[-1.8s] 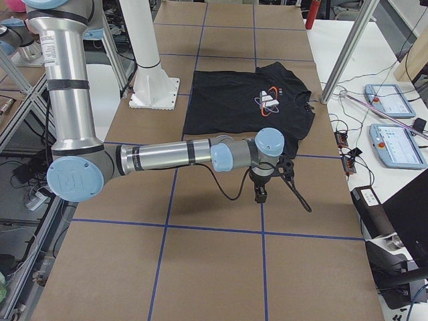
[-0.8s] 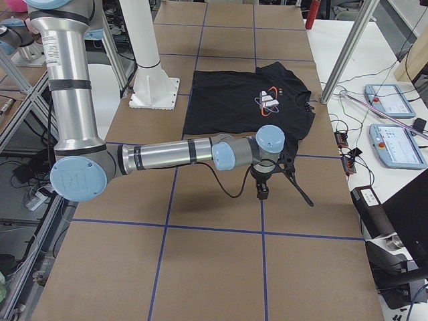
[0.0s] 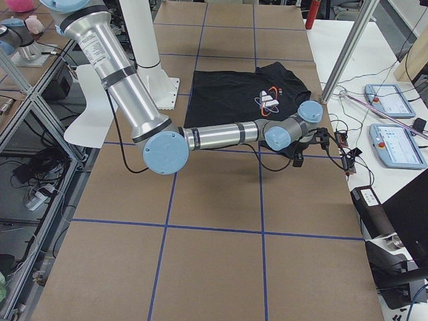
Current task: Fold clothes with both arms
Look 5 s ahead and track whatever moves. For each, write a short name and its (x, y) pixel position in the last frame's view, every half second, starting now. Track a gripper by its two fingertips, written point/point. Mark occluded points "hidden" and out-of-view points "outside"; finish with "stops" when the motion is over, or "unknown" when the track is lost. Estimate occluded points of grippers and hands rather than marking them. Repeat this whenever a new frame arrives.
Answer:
robot's left gripper: outside outside outside outside outside outside outside outside outside/(250, 2) (259, 7)/(255, 11) (268, 18)/(266, 21)
robot's right gripper: (291, 149)/(293, 166) (294, 145)/(295, 160) (291, 150)/(293, 164) (292, 150)/(294, 162) (292, 151)/(293, 162) (291, 154)/(292, 161) (293, 157)/(293, 157) (289, 148)/(289, 148) (283, 126)/(283, 126) (282, 111)/(282, 111) (281, 109)/(281, 109)

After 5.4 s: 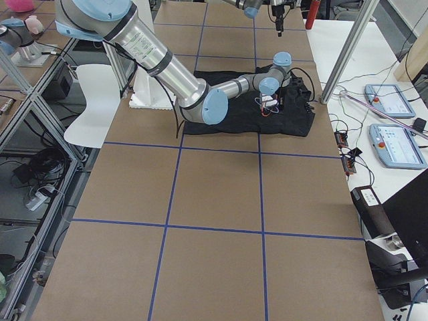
robot's left gripper: (280, 30)/(278, 35) (283, 43)/(281, 48) (283, 50)/(281, 55) (279, 58)/(277, 63) (277, 59)/(276, 63) (277, 59)/(276, 63) stops
robot's right gripper: (281, 105)/(281, 110) (278, 91)/(278, 103) (266, 98)/(265, 113) (261, 102)/(260, 117) stops

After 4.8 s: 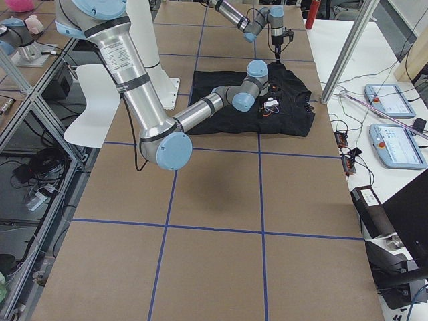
robot's left gripper: (277, 63)/(277, 64) (279, 60)/(279, 60) (279, 66)/(279, 67) (284, 72)/(284, 73) (287, 75)/(287, 75) (286, 76)/(288, 78) (279, 67)/(282, 70) (261, 52)/(262, 52) (256, 48)/(257, 48) stops
robot's right gripper: (262, 103)/(261, 118) (263, 103)/(262, 118) (264, 105)/(263, 119) (263, 106)/(262, 121) (263, 106)/(262, 121) (263, 106)/(262, 121) (263, 107)/(261, 122) (255, 113)/(248, 127) (229, 115)/(219, 126) (205, 116)/(194, 125) (200, 123)/(189, 131)

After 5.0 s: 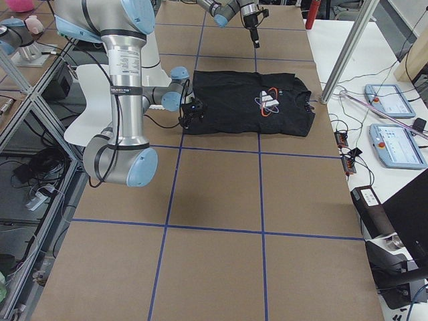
robot's left gripper: (256, 49)/(257, 49) (256, 49)/(257, 49) (256, 49)/(257, 50) (256, 49)/(257, 50) (256, 50)/(257, 50) (256, 50)/(258, 51) (255, 52)/(257, 53) (236, 63)/(240, 64) (209, 63)/(212, 67) (194, 67)/(197, 73) (187, 72)/(190, 77)
robot's right gripper: (200, 123)/(189, 131) (195, 125)/(185, 132) (190, 128)/(180, 135) (187, 128)/(178, 134) (187, 129)/(178, 135) (184, 132)/(182, 133) (183, 130)/(183, 130) (181, 131)/(181, 131) (177, 132)/(177, 132) stops

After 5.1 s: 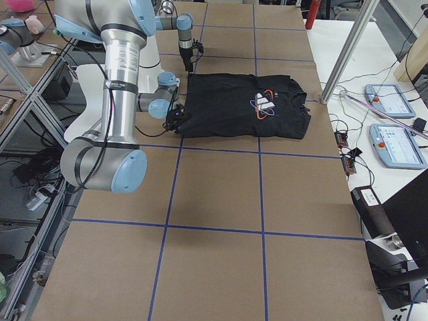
black printed T-shirt: (243, 106) (243, 106) (243, 106) (243, 106) (243, 106) (242, 106) (239, 105) (239, 103) (242, 103) (252, 103) (262, 104)
robot's left gripper: (187, 72)/(190, 77) (187, 73)/(190, 78) (188, 73)/(191, 78) (188, 74)/(190, 78) (189, 76)/(189, 76) (190, 68)/(190, 68) (189, 57)/(189, 57) (189, 50)/(189, 50) (216, 47)/(216, 47) (246, 47)/(246, 47) (264, 51)/(264, 51)
robot's right gripper: (176, 133)/(176, 133) (176, 133)/(176, 133) (176, 134)/(176, 134) (176, 134)/(176, 134) (176, 134)/(176, 134) (176, 133)/(176, 133) (175, 132)/(175, 132) (170, 126)/(170, 126) (191, 114)/(191, 114) (233, 114)/(233, 114) (265, 124)/(265, 124)

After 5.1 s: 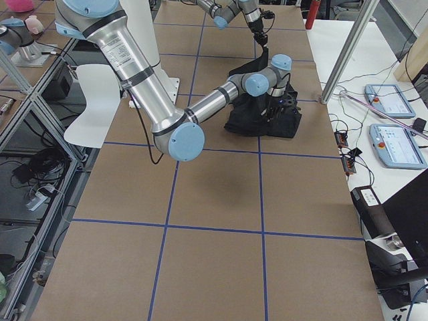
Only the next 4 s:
black printed T-shirt: (263, 104) (264, 105) (265, 106) (265, 106) (265, 106) (265, 106) (265, 106) (254, 107) (239, 109)
robot's left gripper: (267, 52)/(267, 52) (279, 59)/(280, 60) (279, 60)/(285, 62) (280, 58)/(285, 58) stops
robot's right gripper: (270, 125)/(270, 125) (284, 133)/(284, 133) (292, 124)/(286, 128) (274, 115)/(261, 124) (249, 117)/(235, 126) (241, 119)/(228, 128) (236, 122)/(228, 128) (227, 124)/(227, 125) (197, 110)/(197, 111)

